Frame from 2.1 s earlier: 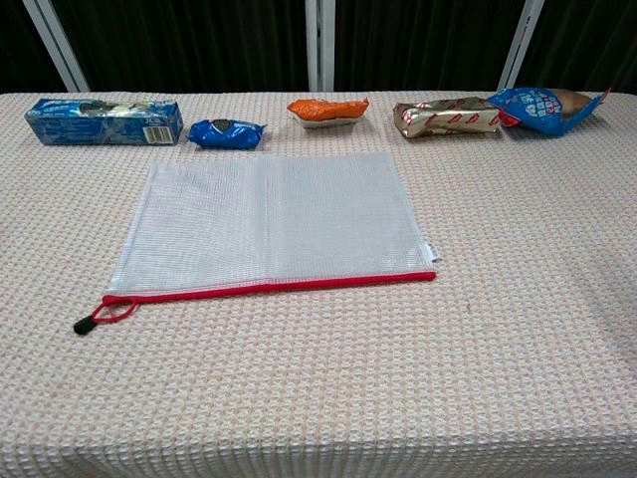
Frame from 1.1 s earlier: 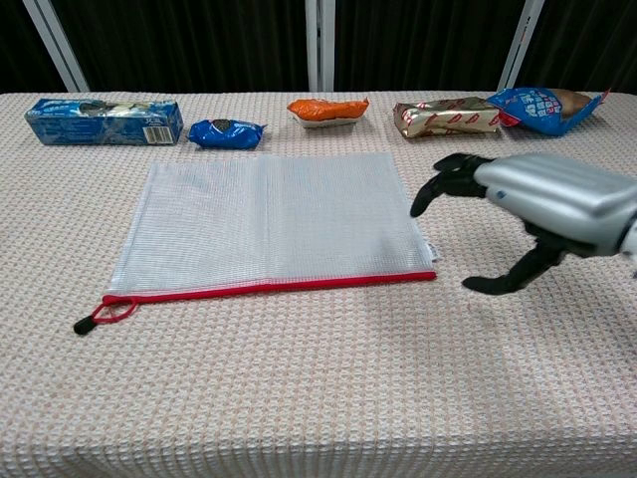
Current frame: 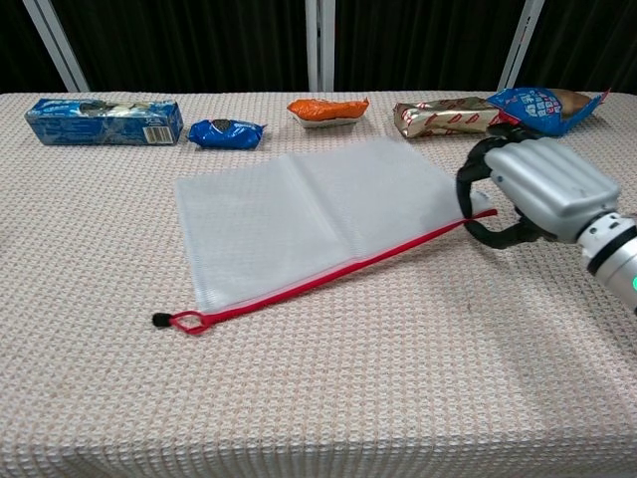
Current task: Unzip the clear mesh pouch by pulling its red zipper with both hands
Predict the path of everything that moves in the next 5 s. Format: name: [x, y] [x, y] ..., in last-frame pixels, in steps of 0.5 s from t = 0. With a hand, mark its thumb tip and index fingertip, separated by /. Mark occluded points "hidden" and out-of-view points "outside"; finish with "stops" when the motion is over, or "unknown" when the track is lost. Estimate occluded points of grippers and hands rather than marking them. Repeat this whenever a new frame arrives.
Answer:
clear mesh pouch with red zipper: [317, 216] [417, 230] [417, 230] [417, 230] [417, 230] [417, 230] [417, 230] [403, 221] [391, 215] [384, 214] [384, 214]
left robot hand: outside outside outside outside outside outside outside outside [105, 198]/[139, 110] [167, 210]/[200, 128] [211, 207]/[231, 157]
right robot hand: [467, 223]/[468, 216] [579, 269]/[565, 241] [392, 332]/[314, 254] [316, 355]/[267, 313] [311, 355]/[290, 340] [302, 357]/[290, 350] [282, 344]/[276, 345] [235, 248]/[231, 251] [184, 148]/[178, 151] [163, 121]/[155, 122] [165, 115]/[157, 118]

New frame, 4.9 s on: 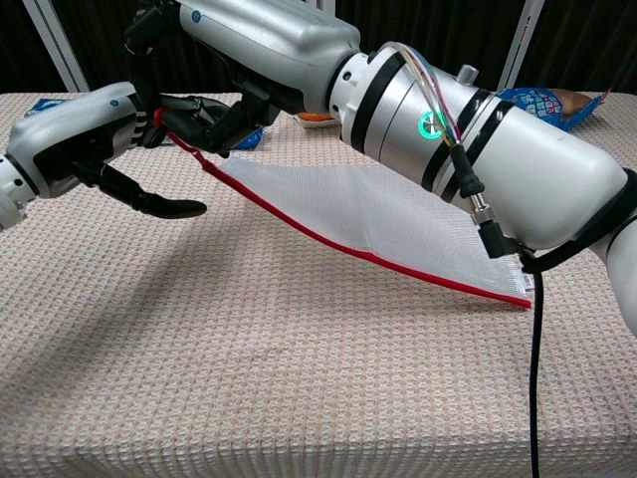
clear mesh pouch with red zipper: [384, 214] [384, 214] [384, 214] [382, 214] [361, 196] [333, 190] [307, 179] [297, 177] [286, 173] [273, 164] [279, 165]
left robot hand: [204, 208]/[226, 154] [237, 204]/[251, 169] [245, 206]/[253, 182] [250, 202]/[240, 186] [242, 187]/[217, 177] [231, 179]/[212, 166] [222, 156]/[204, 149] [216, 150]/[199, 143] [202, 138]/[185, 132] [178, 142]/[164, 137] [164, 157]/[148, 150]
right robot hand: [164, 116]/[156, 118] [168, 114]/[160, 116] [169, 109]/[161, 112] [170, 109]/[161, 111] [210, 115]/[201, 115] [255, 113]/[246, 111] [272, 131]/[261, 123] [310, 133]/[300, 130] [350, 151]/[340, 147] [455, 176]/[445, 171] [530, 193]/[522, 188]

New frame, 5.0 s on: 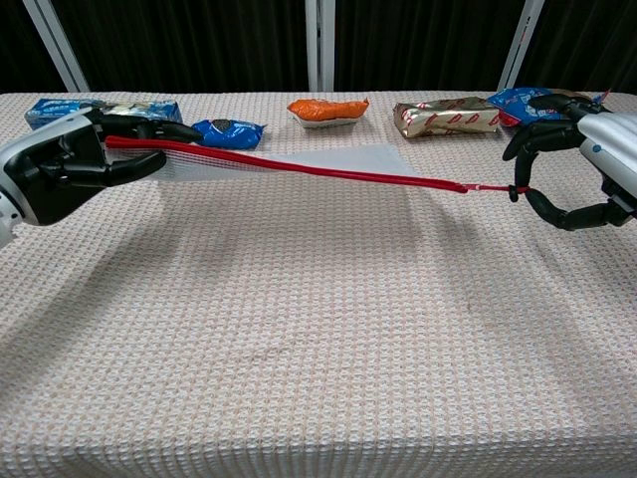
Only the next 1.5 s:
clear mesh pouch with red zipper: [279, 165] [286, 175] [290, 202] [290, 202]
left robot hand: [164, 157]/[148, 150] [166, 171]/[152, 162] [88, 201]/[111, 141] outside
right robot hand: [530, 193]/[522, 188] [522, 206]/[513, 201] [538, 250]/[494, 145] outside

